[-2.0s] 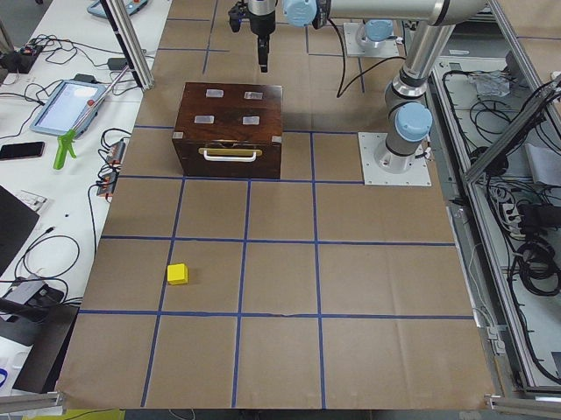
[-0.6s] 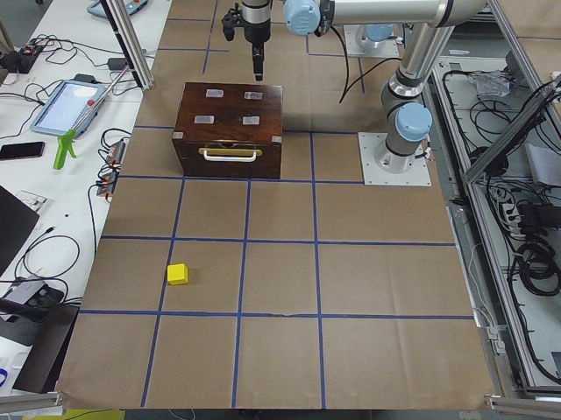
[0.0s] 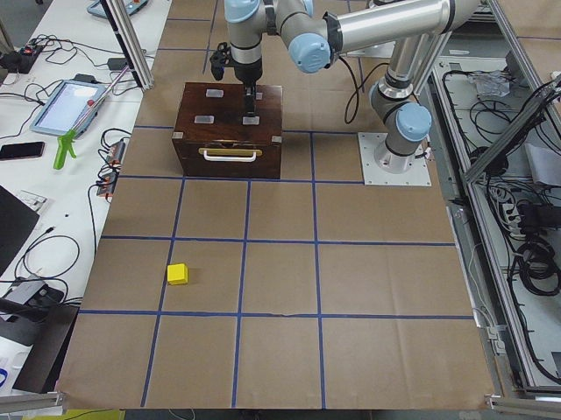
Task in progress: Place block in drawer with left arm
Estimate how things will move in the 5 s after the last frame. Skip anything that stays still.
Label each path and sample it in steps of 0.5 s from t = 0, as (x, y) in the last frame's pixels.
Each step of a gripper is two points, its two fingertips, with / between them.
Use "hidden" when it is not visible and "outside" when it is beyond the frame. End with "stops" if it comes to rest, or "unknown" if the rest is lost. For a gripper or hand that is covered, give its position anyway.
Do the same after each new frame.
wooden drawer with white handle: (229, 152) (229, 152) (229, 152) (229, 152) (229, 152) (229, 152) (229, 153) (229, 153) (228, 157) (228, 161) (227, 164)
black robot gripper: (250, 116)/(251, 110) (239, 148)/(240, 141) (229, 169)/(231, 161) (230, 174)/(231, 166) (231, 179)/(232, 171) (231, 184)/(232, 177) (230, 188)/(231, 181) (229, 192)/(230, 186) (229, 199)/(230, 192) (228, 205)/(229, 199) (226, 211)/(227, 204)

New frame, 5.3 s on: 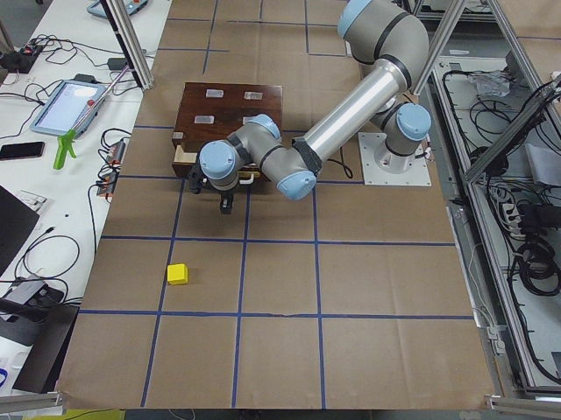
black robot gripper: (225, 213)/(226, 207) (225, 219)/(226, 212) (224, 225)/(226, 217) (222, 231)/(223, 222) (209, 240)/(211, 230) (196, 249)/(198, 239) (181, 265)/(183, 254) (165, 283)/(169, 272) (160, 290)/(165, 276) (165, 291)/(170, 273) (170, 286)/(175, 266)

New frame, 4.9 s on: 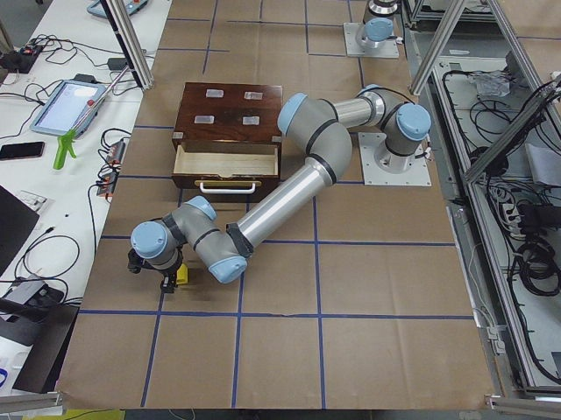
yellow block: (177, 274) (182, 257) (188, 240) (195, 222) (215, 195) (233, 171) (234, 167) (236, 163) stops
black robot gripper: (168, 291)/(174, 270) (174, 274)/(178, 254) (179, 256)/(183, 237) (187, 236)/(190, 218) (209, 208)/(212, 191) (229, 182)/(231, 167) (232, 177)/(233, 163) (234, 172)/(235, 159) (237, 166)/(238, 153) (240, 154)/(241, 143) (243, 143)/(244, 133)

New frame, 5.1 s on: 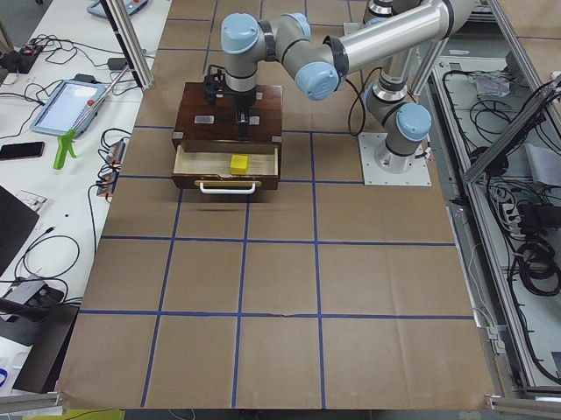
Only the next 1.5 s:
black robot gripper: (244, 140)/(245, 130) (250, 108)/(251, 100) (256, 83)/(256, 76) (259, 77)/(260, 71)

